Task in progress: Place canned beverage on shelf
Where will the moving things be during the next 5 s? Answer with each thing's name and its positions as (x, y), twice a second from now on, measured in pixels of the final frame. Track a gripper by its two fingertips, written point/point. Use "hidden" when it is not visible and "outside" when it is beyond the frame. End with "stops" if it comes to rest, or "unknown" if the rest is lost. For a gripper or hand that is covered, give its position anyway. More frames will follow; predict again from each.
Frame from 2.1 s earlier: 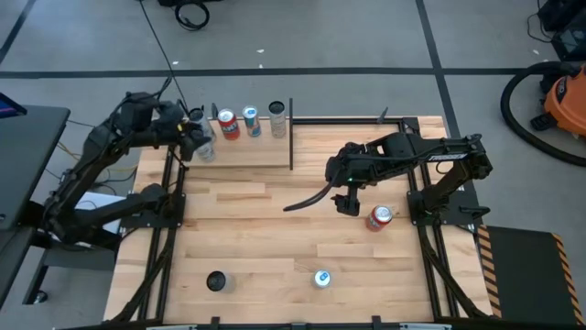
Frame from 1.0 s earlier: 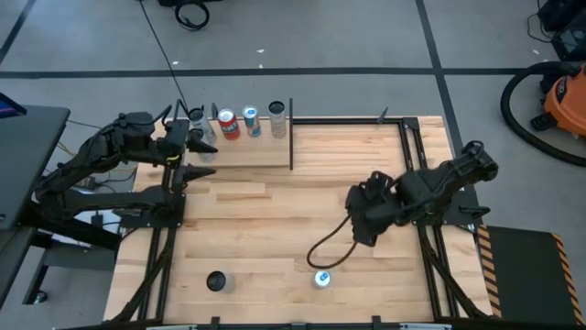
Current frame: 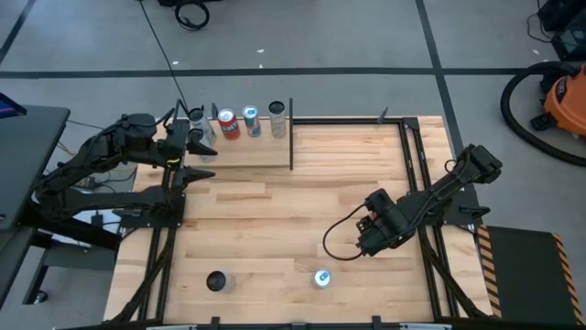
red soda can: hidden hidden hidden hidden (309, 160) (278, 129) (266, 138) (269, 143) (272, 149) stops
robot's left gripper: (218, 154)/(216, 173) (218, 153)/(216, 174) (218, 153)/(216, 174) (218, 149)/(218, 169) (225, 149)/(227, 168) (225, 147)/(228, 166) stops
robot's right gripper: (372, 219)/(395, 207) (375, 218)/(398, 209) (376, 216)/(395, 208) (360, 212)/(376, 200) (312, 163)/(322, 145) (286, 132)/(294, 112) (272, 139)/(277, 119) (271, 147)/(273, 127) (276, 152)/(276, 134) stops

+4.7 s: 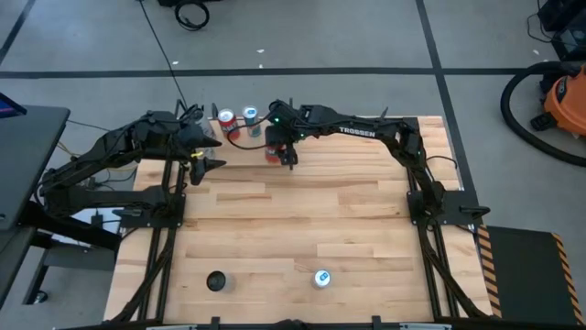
robot's left gripper: (222, 144)/(227, 162) (222, 144)/(227, 162) (221, 146)/(226, 163) (221, 146)/(226, 163) (241, 133)/(247, 149) (264, 121)/(271, 137) (276, 125)/(283, 138) (274, 129)/(281, 142) (274, 129)/(282, 142) stops
robot's right gripper: (275, 153)/(274, 135) (277, 153)/(275, 133) (276, 150)/(274, 128) (272, 143)/(276, 119) (280, 141)/(286, 116) (294, 129)/(302, 103) (304, 135)/(312, 110) stops

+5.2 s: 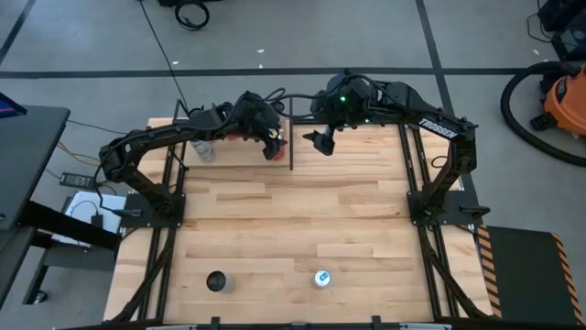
red soda can: (277, 146) (277, 146) (277, 146) (277, 146) (277, 146) (277, 146) (276, 146) (275, 147) (267, 148) (258, 149) (246, 147)
robot's left gripper: (280, 127)/(287, 142) (281, 126)/(288, 141) (281, 127)/(288, 142) (281, 129)/(289, 143) (277, 130)/(283, 145) (272, 128)/(279, 143) (274, 131)/(281, 146) (272, 134)/(278, 147) (262, 138)/(268, 150) (252, 137)/(260, 149) (241, 135)/(250, 147)
robot's right gripper: (303, 137)/(311, 112) (289, 124)/(299, 99) (277, 103)/(288, 78) (275, 98)/(287, 73) (275, 98)/(287, 73) (275, 97)/(287, 72) (275, 97)/(287, 72) (276, 102)/(288, 76) (277, 104)/(289, 78) (279, 108)/(290, 83) (282, 114)/(293, 89)

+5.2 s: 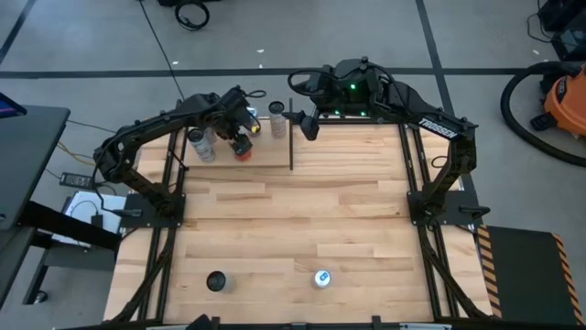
red soda can: (241, 146) (235, 145) (230, 143) stops
robot's left gripper: (235, 136)/(244, 147) (226, 133)/(236, 143) (223, 132)/(234, 141) (224, 133)/(234, 142) (223, 133)/(234, 142) (221, 133)/(234, 144) (222, 127)/(235, 138) (224, 125)/(235, 137) (227, 135)/(236, 150) (231, 145)/(238, 162) (231, 146)/(238, 163)
robot's right gripper: (282, 114)/(293, 89) (282, 114)/(293, 89) (282, 114)/(293, 89) (282, 114)/(293, 89) (281, 112)/(292, 87) (281, 112)/(292, 87) (280, 110)/(291, 85) (301, 139)/(308, 113) (323, 202)/(325, 174) (323, 253)/(323, 224) (332, 279)/(328, 251)

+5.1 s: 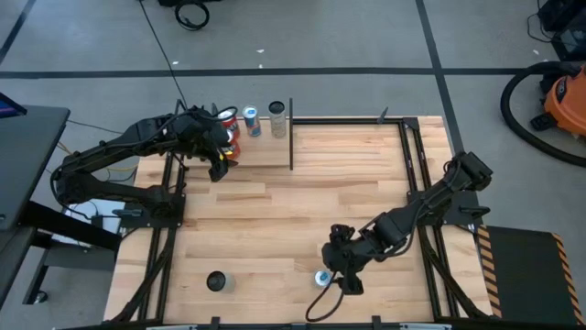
blue and silver can: (321, 279) (321, 279) (321, 279) (321, 277) (306, 236) (287, 185) (267, 135) (263, 136) (258, 137) (256, 139) (256, 143)
robot's left gripper: (231, 146)/(238, 163) (231, 146)/(238, 163) (231, 146)/(238, 163) (231, 146)/(238, 163) (232, 146)/(238, 163) (235, 137)/(243, 154) (228, 123)/(240, 139) stops
robot's right gripper: (332, 282)/(327, 254) (326, 289)/(321, 261) (326, 291)/(321, 264) (323, 289)/(318, 266) (312, 280)/(308, 264) (275, 219)/(274, 202) (260, 142)/(264, 126) (256, 139)/(260, 125) (251, 141)/(255, 128) (252, 144)/(256, 132) (252, 147)/(255, 135)

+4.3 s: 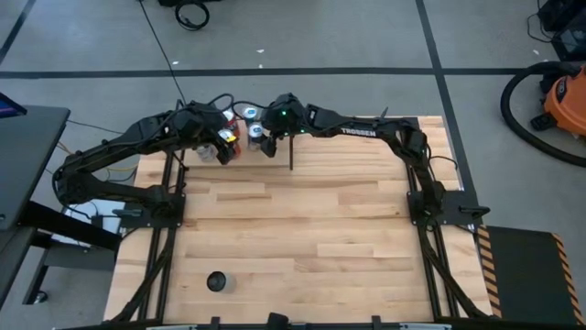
blue and silver can: (255, 138) (256, 141) (257, 145) (257, 148) (257, 148) (257, 148) (257, 148) (257, 148) (256, 148) stops
robot's left gripper: (226, 123)/(238, 138) (226, 122)/(239, 138) (226, 122)/(239, 138) (226, 122)/(239, 138) (226, 123)/(238, 138) (225, 124)/(237, 140) (225, 124)/(237, 139) (225, 124)/(237, 139) (225, 124)/(237, 139) (225, 124)/(237, 140) (226, 137)/(236, 153)
robot's right gripper: (252, 140)/(257, 128) (252, 146)/(255, 134) (250, 150)/(254, 135) (249, 147)/(253, 132) (253, 141)/(257, 125) (267, 152)/(269, 144) (265, 150)/(267, 145) (262, 147)/(264, 142) (259, 148)/(261, 142) stops

